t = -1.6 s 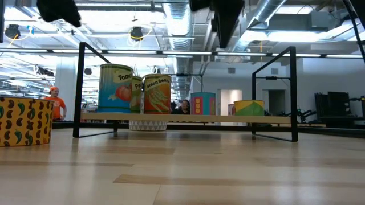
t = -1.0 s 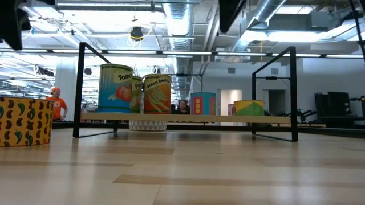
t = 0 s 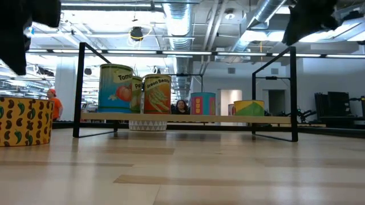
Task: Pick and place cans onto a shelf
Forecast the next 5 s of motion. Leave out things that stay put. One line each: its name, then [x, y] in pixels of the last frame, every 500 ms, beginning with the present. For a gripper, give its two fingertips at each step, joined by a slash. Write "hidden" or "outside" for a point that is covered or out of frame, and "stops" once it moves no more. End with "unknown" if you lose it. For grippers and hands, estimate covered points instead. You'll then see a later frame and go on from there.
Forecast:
yellow chili-pattern can: [21, 121] [19, 122] [17, 122] [50, 50] [134, 19] [188, 48] [201, 81] [206, 94] [207, 100] stops
robot's left gripper: [23, 66]/[23, 58] [20, 93]/[21, 84] [8, 110]/[8, 102] [43, 62]/[43, 62] outside [189, 44]/[189, 44] [203, 70]/[203, 70] [206, 84]/[206, 84] [208, 83]/[208, 83] [209, 79]/[210, 79] [201, 67]/[201, 65]
robot's right gripper: [280, 43]/[286, 45] [279, 46]/[284, 49] [279, 46]/[285, 49] [279, 46]/[284, 49] [279, 46]/[284, 49] [281, 48]/[286, 51] stops

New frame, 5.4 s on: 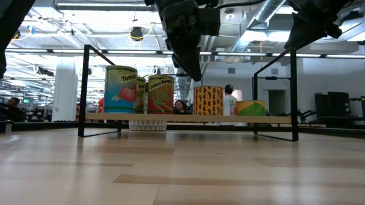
robot's left gripper: [199, 74]/[199, 72] [205, 85]/[205, 82] [209, 85]/[209, 82] [212, 84]/[213, 82] [211, 76]/[211, 74] [173, 75]/[173, 74] [161, 32]/[161, 31] outside outside outside outside
robot's right gripper: [283, 49]/[288, 52] [284, 50]/[289, 53] [284, 50]/[289, 53] [284, 50]/[289, 53] [284, 50]/[289, 53] [284, 50]/[289, 53] [285, 51]/[290, 54] [285, 44]/[287, 47] [291, 20]/[292, 26] outside outside

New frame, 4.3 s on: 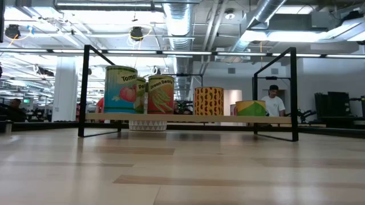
robot's left gripper: outside outside [95, 11]/[93, 7] [90, 29]/[86, 24] [86, 41]/[83, 36] [75, 32]/[70, 27] [70, 59]/[66, 54] stops
robot's right gripper: outside outside outside [172, 25]/[176, 29] [154, 43]/[157, 46] [160, 54]/[161, 55] [167, 62]/[167, 62] [162, 76]/[162, 76] [163, 78]/[164, 78] [165, 79]/[165, 79] [166, 73]/[166, 73]

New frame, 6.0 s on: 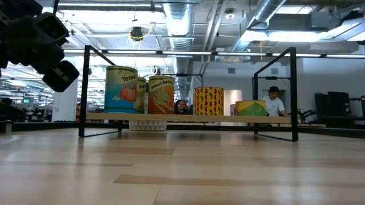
robot's left gripper: [61, 43]/[56, 37] [58, 34]/[52, 28] [67, 40]/[62, 34] [70, 41]/[65, 35] [70, 41]/[65, 35] [69, 42]/[65, 36] [72, 47]/[68, 41] [73, 48]/[69, 42] stops
robot's right gripper: outside outside outside outside outside [175, 35]/[176, 36] [164, 65]/[164, 65] [160, 64]/[160, 64] [147, 59]/[147, 59] [151, 68]/[152, 68] [161, 77]/[161, 77]

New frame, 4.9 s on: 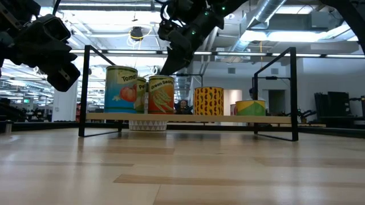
robot's right gripper: [159, 75]/[159, 76] [165, 80]/[166, 80] [167, 81]/[167, 81] [163, 61]/[163, 61] [195, 44]/[195, 45] [231, 55]/[231, 55] [221, 71]/[221, 71] [199, 84]/[199, 85] [188, 83]/[188, 83] [186, 88]/[186, 88] [186, 90]/[186, 90]

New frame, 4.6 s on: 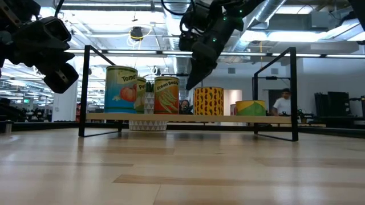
robot's left gripper: [73, 49]/[69, 43] [72, 49]/[68, 42] [72, 49]/[68, 42] [72, 48]/[68, 42] [72, 49]/[68, 42] [59, 58]/[56, 52] [78, 85]/[78, 82] [83, 79]/[82, 77] [79, 25]/[79, 21] outside [136, 12]/[136, 9]
robot's right gripper: [186, 88]/[186, 88] [188, 91]/[189, 91] [192, 93]/[192, 93] [192, 92]/[192, 92] [182, 67]/[182, 67] [192, 36]/[192, 36] [212, 11]/[212, 11] [224, 0]/[224, 1] outside outside outside

